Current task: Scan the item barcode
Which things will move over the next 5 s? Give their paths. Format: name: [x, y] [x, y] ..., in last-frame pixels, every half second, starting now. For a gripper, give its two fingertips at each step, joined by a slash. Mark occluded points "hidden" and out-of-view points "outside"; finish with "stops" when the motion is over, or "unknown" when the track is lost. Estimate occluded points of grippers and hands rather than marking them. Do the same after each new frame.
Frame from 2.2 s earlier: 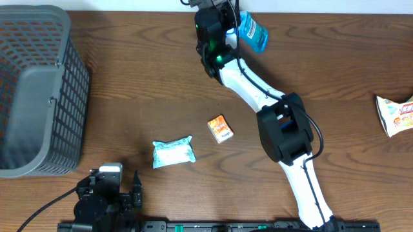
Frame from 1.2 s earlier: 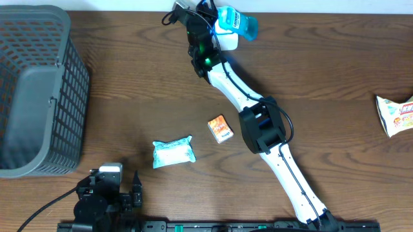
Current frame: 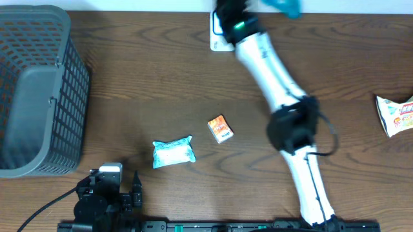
blue mouthwash bottle: [279, 3] hidden hidden [393, 93] stops
orange tissue pack: [220, 129] [220, 129] [220, 129] [220, 129] [220, 129] [220, 129] [220, 129] [236, 117] [251, 70] [256, 35] [220, 57]
white snack bag: [399, 115] [399, 115] [400, 117] [403, 125] stops
robot's right gripper: outside [357, 6]/[365, 2] [406, 60]/outside [370, 47]/[407, 43] [219, 80]/[249, 75] [203, 131]/[230, 123] [216, 131]/[228, 125] [238, 117]/[238, 117] [249, 71]/[249, 71] [250, 32]/[250, 32] [221, 61]/[221, 61]

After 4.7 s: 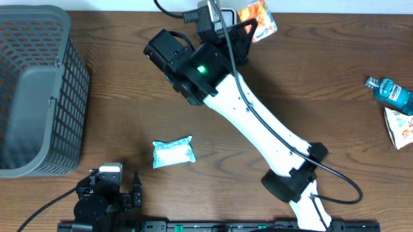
orange tissue pack: [257, 21] [195, 82] [171, 93] [167, 80] [176, 86] [185, 97] [186, 51] [208, 19] [218, 22] [283, 59] [363, 102]
robot's right gripper: [253, 23]/[253, 23] [192, 87]/[192, 87] [167, 110]/[167, 110] [168, 78]/[168, 78] [183, 87]/[183, 87] [191, 98]/[191, 98] [180, 57]/[180, 57] [215, 9]/[215, 9] [219, 22]/[219, 22] [320, 50]/[320, 50] [362, 97]/[387, 112]

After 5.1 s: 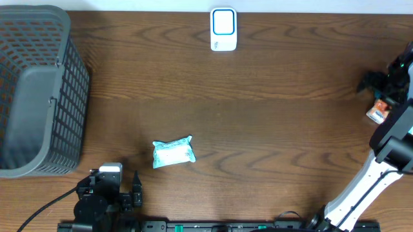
light teal wipes packet: [174, 153] [174, 153] [173, 153] [172, 154] [171, 155] [210, 126] [232, 110] [234, 109] [233, 108] [239, 108] [243, 85]
robot's right gripper: [357, 86]/[383, 104] [248, 82]/[266, 86] [183, 132]/[200, 122] [172, 154]/[183, 141] [178, 155]/[178, 155] [220, 120]/[220, 120] [212, 104]/[235, 96] [236, 101]/[248, 102] [233, 102]/[233, 102] [238, 98]/[238, 98] [253, 72]/[253, 72]

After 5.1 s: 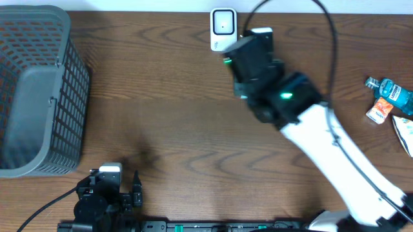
orange tissue pack: [379, 111] [379, 111] [379, 111] [379, 111] [379, 111] [379, 111] [379, 111] [379, 111] [379, 111] [383, 113] [394, 123]
light teal wipes packet: [244, 81] [244, 18] [229, 12] [222, 10] [233, 16] [292, 35] [325, 65] [326, 64] [329, 66] [349, 77] [380, 108]
robot's right gripper: [255, 64]/[255, 64] [242, 4]/[242, 4] [220, 5]/[220, 5] [215, 7]/[215, 7] [218, 9]/[218, 9] [314, 40]/[314, 40] [348, 74]/[360, 73] [309, 55]/[332, 74] [311, 56]/[326, 78] [343, 75]/[344, 77] [389, 95]/[400, 111]

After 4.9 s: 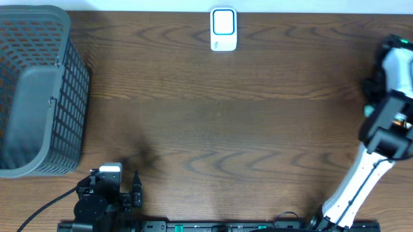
orange tissue pack: [395, 120] [388, 133] stops
light teal wipes packet: [379, 106] [387, 113] stops
robot's left gripper: [98, 171]/[135, 173] [98, 171]/[135, 173] [98, 171]/[135, 173] [98, 171]/[135, 173] [98, 171]/[135, 173] [98, 171]/[135, 173] [98, 171]/[135, 173] [98, 171]/[135, 173] [98, 171]/[135, 173] [98, 171]/[135, 173] [107, 157]/[143, 161]
robot's right gripper: [378, 104]/[382, 110] [388, 8]/outside [396, 61]/outside [335, 207]/outside [323, 205]/[393, 179] [301, 152]/[348, 130] [292, 133]/[328, 122] [288, 137]/[321, 128] [284, 138]/[317, 128] stops

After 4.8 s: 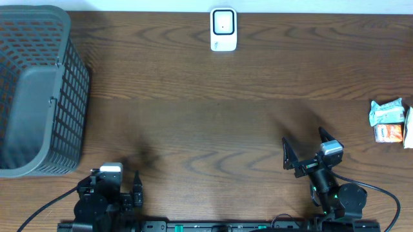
robot's left gripper: [99, 171]/[136, 173] [115, 134]/[150, 138] [108, 131]/[144, 133] stops

